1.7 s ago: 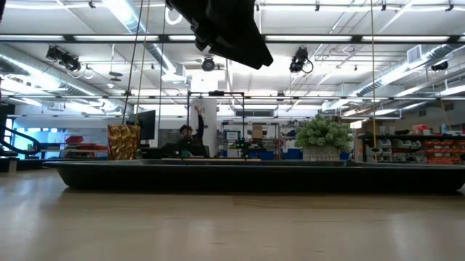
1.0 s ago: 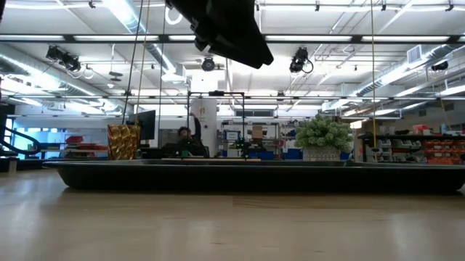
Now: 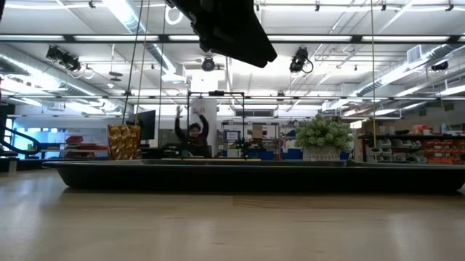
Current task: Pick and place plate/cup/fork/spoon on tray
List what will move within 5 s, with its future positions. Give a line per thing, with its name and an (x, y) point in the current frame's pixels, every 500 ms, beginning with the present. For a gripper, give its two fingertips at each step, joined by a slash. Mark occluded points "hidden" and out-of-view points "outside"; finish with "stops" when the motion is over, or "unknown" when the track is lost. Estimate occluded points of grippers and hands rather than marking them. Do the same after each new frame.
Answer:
black rectangular tray: (262, 176) (262, 176) (262, 176) (262, 176) (262, 176) (262, 176) (256, 175) (251, 175) stops
round black plate: hidden hidden hidden hidden (456, 98) (446, 99) (416, 87) (388, 64) (331, 53) (249, 86) (233, 150)
robot's left gripper: (265, 63)/(273, 56) (270, 57)/(279, 49) (270, 57)/(279, 49) (283, 41)/(294, 29) (289, 31)/(301, 17) (270, 20)/(279, 8) (252, 23)/(262, 15) (233, 22)/(244, 20) (200, 39)/(209, 42) (134, 16)/(141, 13) outside
robot's right gripper: outside outside outside outside outside outside outside outside (346, 25)/(345, 25) (247, 71)/(247, 71) (253, 163)/(252, 162)

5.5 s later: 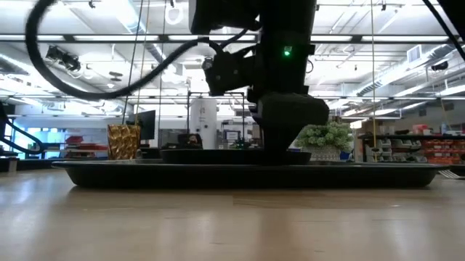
black rectangular tray: (251, 175) (251, 175) (251, 175) (251, 175) (251, 175) (236, 174) (230, 174) stops
robot's left gripper: outside outside outside (105, 3)/(102, 1) (115, 10)/(115, 9) (121, 9)/(123, 6) (121, 10)/(122, 8) (122, 8)/(123, 7) (126, 3)/(129, 0) (128, 5)/(132, 3) (128, 6)/(132, 3)
robot's right gripper: (267, 170)/(266, 165) (278, 168)/(276, 164) (302, 92)/(303, 92) (447, 134)/(452, 128) (453, 183)/(459, 178) (433, 171)/(438, 169) outside outside outside outside outside

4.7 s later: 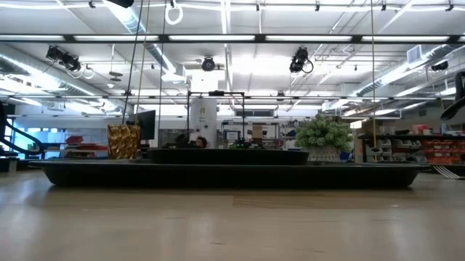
metal fork: (450, 173) (450, 173) (450, 173) (448, 174) (443, 176) (442, 176) stops
robot's right gripper: outside outside outside outside outside outside outside (435, 179)/(459, 181) (412, 172)/(434, 174) (397, 172)/(415, 175) (406, 181)/(420, 183)

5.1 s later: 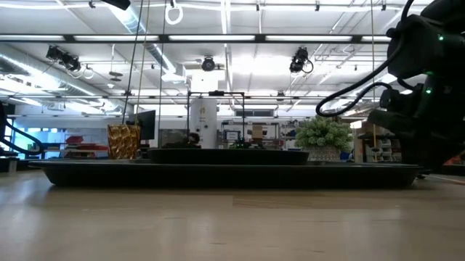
metal fork: (438, 177) (438, 177) (433, 170) (420, 152) (350, 118) hidden hidden hidden hidden hidden hidden
robot's left gripper: (127, 8)/(128, 6) (127, 8)/(128, 6) (127, 8)/(129, 6) (127, 8)/(129, 5) (128, 7)/(129, 5) (130, 4)/(132, 1) (130, 4)/(132, 1) (131, 3)/outside (135, 8)/(139, 4) (136, 62)/(140, 58) (147, 42)/(147, 29)
robot's right gripper: (408, 182)/(421, 183) (416, 183)/(429, 184) (416, 181)/(425, 182) (409, 155)/(412, 155) (335, 118)/(336, 119) (311, 165)/(313, 165) (303, 166)/(310, 168) (319, 158)/(322, 158) (343, 164)/(344, 163) (355, 167)/(352, 166) (360, 168)/(357, 167)

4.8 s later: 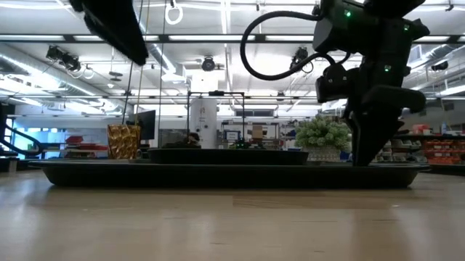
black rectangular tray: (230, 174) (230, 174) (213, 174) (195, 174) (187, 174) (178, 174) stops
round black plate: (228, 158) (228, 158) (217, 158) (205, 157) (198, 157) (190, 157) stops
robot's left gripper: (139, 69)/(142, 63) (133, 12)/outside outside outside outside outside outside outside outside outside outside
robot's right gripper: (356, 168)/(354, 167) (358, 166)/(354, 165) (364, 188)/(360, 184) (334, 173)/(331, 170) (321, 184)/(320, 181) (306, 169)/(306, 167) (307, 170)/(307, 169) (298, 142)/(300, 140) (336, 22)/(335, 31) outside outside

